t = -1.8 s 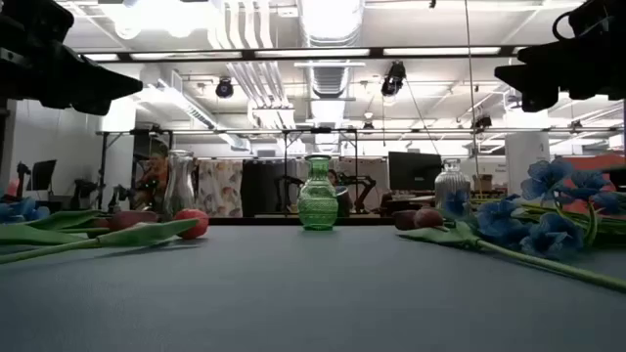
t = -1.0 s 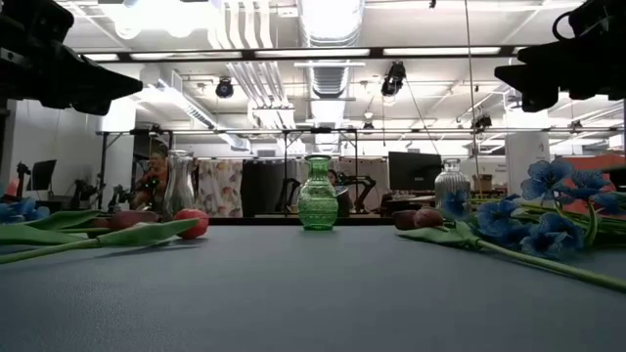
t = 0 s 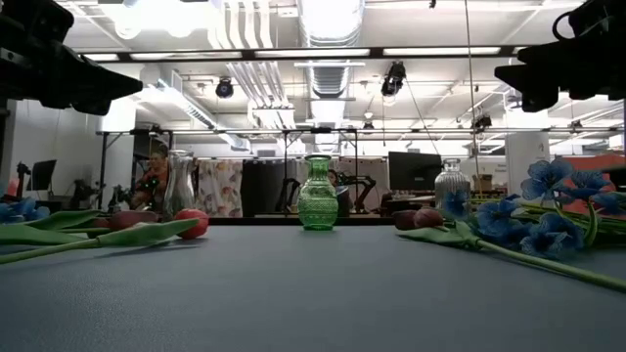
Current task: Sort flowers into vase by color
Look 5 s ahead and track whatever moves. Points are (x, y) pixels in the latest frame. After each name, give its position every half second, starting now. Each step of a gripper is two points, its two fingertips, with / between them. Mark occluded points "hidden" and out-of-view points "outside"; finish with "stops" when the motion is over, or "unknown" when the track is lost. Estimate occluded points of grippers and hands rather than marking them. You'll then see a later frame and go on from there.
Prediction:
robot's left gripper: (138, 85)/(137, 85) (138, 85)/(137, 85) (138, 85)/(137, 85) (148, 92)/(148, 92) (148, 55)/(147, 54) (150, 38)/(149, 37) (171, 30)/(171, 30) (161, 61)/(161, 61) (126, 124)/(126, 123) (126, 151)/(126, 151) (133, 146)/(133, 146)
robot's right gripper: (521, 67)/(499, 81) (521, 67)/(499, 81) (521, 67)/(499, 81) (520, 66)/(499, 79) (521, 9)/(500, 41) (501, 31)/(490, 58) (477, 37)/(472, 63) (451, 76)/(460, 91) (433, 71)/(442, 84) (440, 103)/(451, 114) (493, 154)/(503, 159)

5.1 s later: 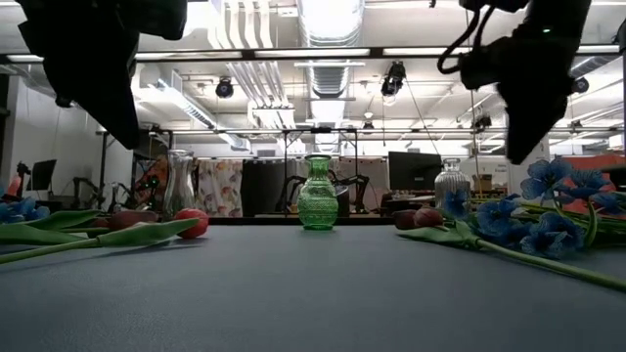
blue flower bunch with thin leaves: (543, 217) (543, 217) (543, 217) (543, 218) (533, 216) (529, 215) (505, 147) (471, 75) (453, 42) (479, 24) (479, 100)
red tulip with thick stem: (483, 245) (483, 245) (483, 245) (483, 245) (480, 246) (478, 246) (477, 245) (457, 245) (426, 245) stops
blue flower bunch with thin leaves: (587, 198) (587, 198) (587, 198) (586, 199) (571, 202) (566, 204) (589, 183) (585, 176) (552, 185) (548, 156) (589, 213)
long-stemmed blue flower: hidden hidden hidden hidden hidden hidden hidden hidden (531, 237) (514, 235) (533, 240)
dark red tulip: (462, 224) (462, 224) (462, 224) (462, 224) (462, 224) (462, 224) (465, 215) (461, 212) (450, 216) (450, 210) (450, 227)
robot's left gripper: (136, 146)/(136, 145) (149, 142)/(149, 142) (163, 128)/(163, 128) (178, 114)/(178, 114) (183, 111)/(183, 111) (216, 86)/(216, 86) (224, 64)/(224, 64) outside outside outside outside
robot's right gripper: (516, 155)/(519, 161) (582, 152)/(558, 161) (623, 188)/(589, 189) outside/(588, 226) (614, 245)/(594, 239) (601, 242)/(599, 242) (575, 203)/(573, 203) (469, 71)/(468, 73) (448, 44)/(447, 46) (456, 11)/(456, 13) (492, 126)/(492, 127)

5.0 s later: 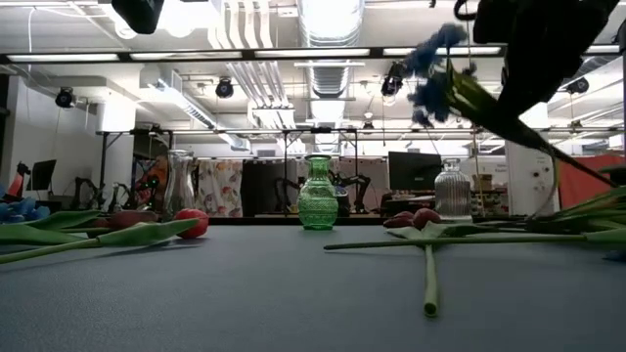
blue flower bunch with thin leaves: (479, 100) (432, 184) (419, 199) (411, 208) (410, 205) (411, 175) (411, 124) hidden hidden hidden hidden
blue flower bunch with thin leaves: (589, 213) (589, 215) (589, 215) (589, 215) (589, 214) (584, 210) (577, 203) stops
long-stemmed blue flower: (533, 240) (533, 240) (533, 240) (533, 240) (533, 238) (525, 237) (513, 237) stops
robot's right gripper: (492, 126)/(492, 127) (470, 117)/(473, 125) (555, 149)/(542, 153) (579, 201)/(565, 200) (578, 228)/(575, 227) (553, 156)/(552, 155) (537, 74)/(537, 74) outside outside outside outside/(364, 0)

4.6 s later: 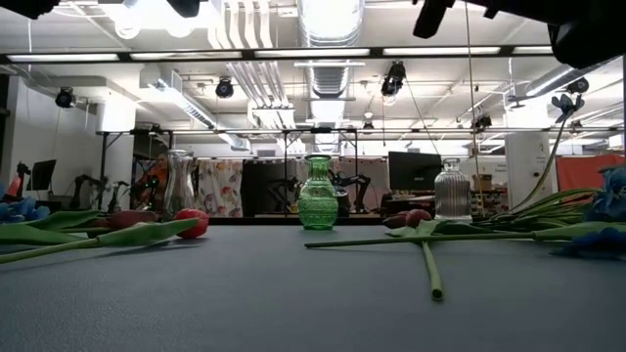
blue flower bunch with thin leaves: hidden hidden hidden (297, 219) (298, 219) (299, 218) (284, 186) (284, 54) (297, 51) (310, 48) (310, 64)
robot's left gripper: outside outside outside outside outside outside outside outside outside (198, 63)/(194, 50) (190, 77)/(188, 68)
robot's right gripper: outside (376, 26)/(376, 26) (414, 126)/(414, 126) (434, 168)/(437, 171) (364, 215)/(364, 209) (349, 226)/(351, 224) (342, 192)/(342, 192) (307, 73)/(308, 74) (319, 43)/(319, 43) (318, 62)/(318, 63) (316, 85)/(316, 86)

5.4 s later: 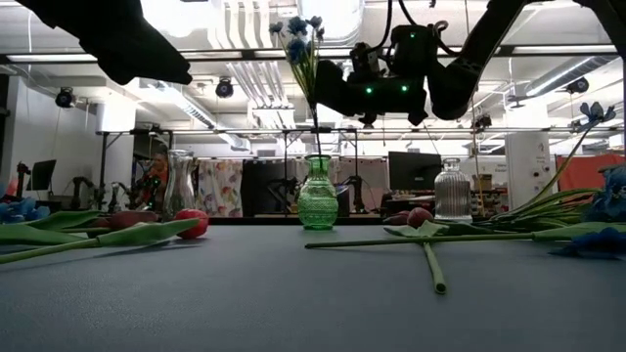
blue flower bunch with thin leaves: (307, 80) (308, 110) (309, 127) stops
dark red tulip: (76, 225) (76, 225) (76, 225) (76, 225) (76, 225) (76, 225) (76, 225) (76, 228) (85, 213) (131, 144) (177, 75)
robot's left gripper: (190, 79)/(188, 70) (190, 79)/(188, 70) (188, 83)/(188, 74) (171, 99)/(169, 86) (95, 181)/(95, 169) outside outside outside outside (144, 72)/(144, 72) outside
robot's right gripper: (314, 95)/(315, 96) (310, 100)/(316, 103) (308, 106)/(319, 111) (334, 92)/(346, 98) (357, 70)/(367, 79) (356, 59)/(365, 69) (356, 48)/(364, 61) (356, 46)/(364, 59) (357, 45)/(364, 59) (365, 54)/(372, 66) (366, 53)/(373, 65)

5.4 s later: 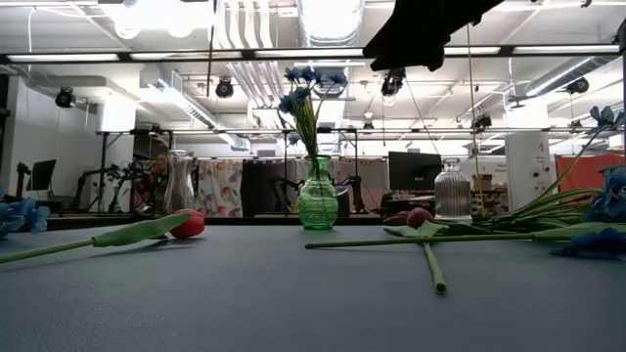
dark red tulip: (213, 20) (205, 37) (196, 53) (188, 70) (187, 108) (182, 120) (175, 125) (169, 131) stops
robot's left gripper: outside (194, 25)/(194, 25) (192, 57)/(192, 57) (190, 75)/(193, 74) (187, 83)/(192, 81) (178, 90)/(188, 85) (171, 71)/(180, 63) (179, 36)/(184, 21) (148, 39)/(153, 16) (84, 149)/(100, 139) (101, 198)/(128, 197)
robot's right gripper: (366, 52)/(373, 65) (365, 51)/(372, 64) (365, 51)/(372, 64) (365, 51)/(372, 64) (365, 51)/(372, 65) (365, 51)/(372, 65) (365, 51)/(372, 65) (365, 52)/(372, 65) (367, 51)/(373, 66) (369, 43)/(374, 61) (371, 36)/(375, 55)

